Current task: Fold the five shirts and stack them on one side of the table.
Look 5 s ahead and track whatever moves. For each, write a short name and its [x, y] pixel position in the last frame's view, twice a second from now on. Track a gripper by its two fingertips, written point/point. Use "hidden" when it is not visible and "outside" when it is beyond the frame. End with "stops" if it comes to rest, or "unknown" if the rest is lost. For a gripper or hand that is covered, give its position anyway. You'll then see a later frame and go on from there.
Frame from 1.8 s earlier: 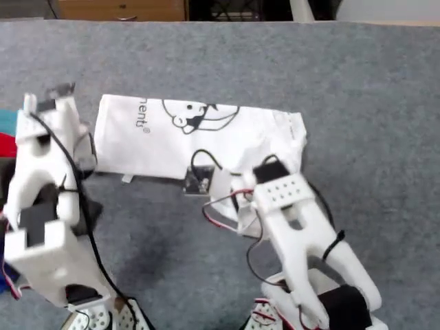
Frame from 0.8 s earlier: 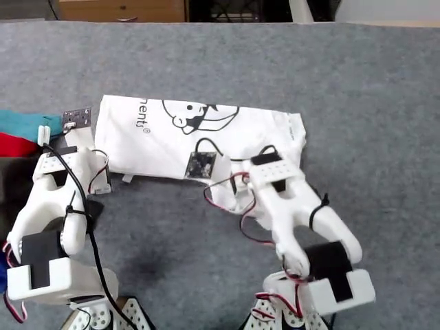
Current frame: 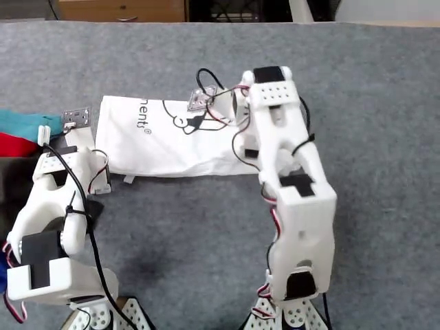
white printed T-shirt: [197, 138] [197, 137] [197, 137] [197, 137] [197, 137] [197, 137] [197, 137] [195, 136] [190, 134] [190, 131] [194, 130]
left gripper: [86, 196]/[94, 195] [86, 196]/[94, 195] [83, 195]/[92, 193] [76, 138]/[106, 132] [73, 131]/[106, 126] [74, 136]/[104, 131] [78, 137]/[107, 131] [90, 143]/[111, 142] [97, 133]/[105, 132] [104, 121]/[112, 120] [120, 115]/[128, 114]
right gripper: [267, 153]/[258, 157] [260, 134]/[249, 139] [287, 105]/[273, 108] [343, 109]/[328, 107] [354, 115]/[340, 111] [353, 118]/[340, 113] [353, 118]/[340, 113] [353, 118]/[340, 113] [353, 118]/[340, 113] [367, 120]/[354, 116] [381, 124]/[369, 120]

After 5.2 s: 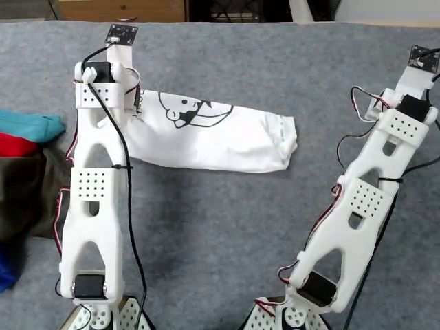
white printed T-shirt: [197, 131] [180, 129] [178, 128] [177, 128] [178, 128] [183, 128] [203, 129] [223, 131] [227, 132] [232, 133] [234, 132]
left gripper: [128, 113]/[136, 113] [89, 122]/[96, 120] [87, 123]/[102, 119] [87, 124]/[105, 120] [92, 125]/[106, 123] [107, 124]/[115, 124] [150, 120]/[158, 121] [219, 128]/[227, 130] [246, 141]/[254, 144] [264, 144]/[272, 147] [268, 145]/[276, 148]

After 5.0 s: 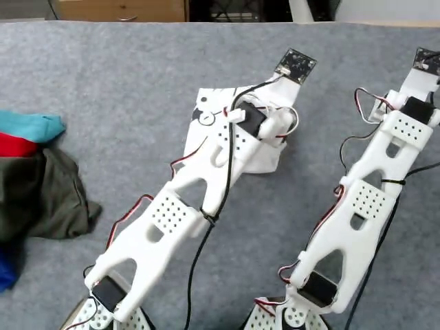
white printed T-shirt: [234, 132] [234, 134] [234, 135] [234, 135] [234, 135] [234, 135] [234, 136] [235, 138] [238, 142] stops
left gripper: [268, 145]/[276, 148] [262, 136]/[288, 144] [186, 106]/[204, 107] [115, 103]/[128, 100] [107, 137]/[119, 135] [112, 164]/[123, 163] [113, 171]/[124, 169] stops
right gripper: [388, 127]/[375, 122] [388, 127]/[375, 122] [356, 115]/[343, 111] [322, 99]/[310, 99] [302, 114]/[291, 117] [278, 119]/[268, 124] [266, 123]/[257, 128] [276, 134]/[267, 138] [300, 142]/[291, 147] [259, 129]/[250, 134] [261, 149]/[252, 153]

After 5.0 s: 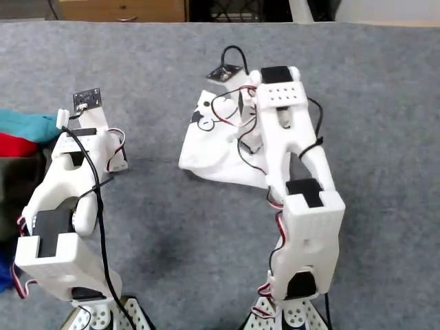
left gripper: [113, 171]/[124, 169] [113, 171]/[124, 169] [113, 171]/[124, 169] [113, 171]/[124, 169] [143, 130]/[159, 126] [191, 117]/[208, 116] [200, 118]/[212, 118] [180, 123]/[191, 124] [156, 130]/[165, 130] [135, 143]/[142, 143] [129, 169]/[138, 169]
right gripper: [261, 149]/[252, 153] [260, 121]/[251, 126] [275, 151]/[266, 155] [302, 168]/[293, 172] [304, 164]/[291, 168] [299, 168]/[280, 172] [299, 176]/[281, 179] [298, 179]/[280, 180] [296, 182]/[278, 179] [293, 180]/[275, 175] [288, 168]/[269, 164]

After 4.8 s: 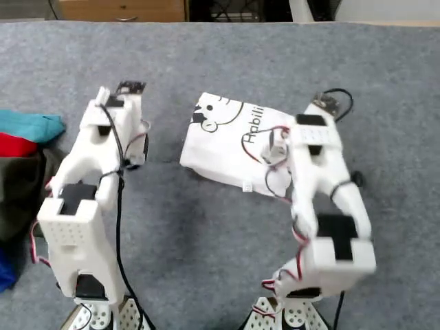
white printed T-shirt: [241, 145] [239, 144] [239, 144] [238, 143] [262, 134] [283, 131] [255, 125] [219, 124] [218, 128] [225, 130] [228, 133]
left gripper: [128, 167]/[136, 167] [131, 173]/[141, 173] [131, 173]/[141, 173] [131, 173]/[141, 173] [131, 173]/[141, 173] [131, 173]/[141, 173] [109, 176]/[119, 175] [72, 184]/[82, 182] [69, 183]/[78, 181] [77, 181]/[86, 179] [78, 182]/[87, 179]
right gripper: [289, 168]/[270, 164] [287, 169]/[267, 165] [287, 170]/[270, 167] [287, 171]/[277, 170] [315, 150]/[308, 149] [337, 137]/[330, 135] [254, 126]/[246, 127] [194, 115]/[178, 119] [230, 111]/[207, 113] [262, 116]/[239, 116] [272, 126]/[250, 126]

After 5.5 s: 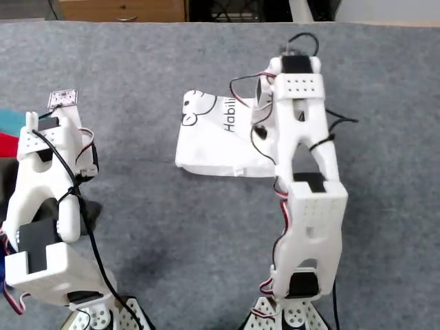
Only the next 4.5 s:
white printed T-shirt: [230, 135] [230, 135] [230, 135] [239, 135] [280, 131] [322, 126] [335, 129] [345, 134] [347, 138] [347, 138]
left gripper: [78, 183]/[87, 180] [79, 185]/[88, 183] [80, 188]/[89, 186] [80, 190]/[89, 188] [80, 190]/[89, 188] [80, 190]/[89, 188] [79, 185]/[88, 183] [60, 176]/[70, 173] outside outside
right gripper: [283, 136]/[261, 137] [278, 141]/[261, 142] [273, 146]/[261, 147] [277, 149]/[269, 149] [317, 141]/[309, 140] [357, 133]/[349, 131] [370, 136]/[362, 134] [383, 143]/[372, 139] [387, 134]/[366, 127] [372, 119]/[347, 113]

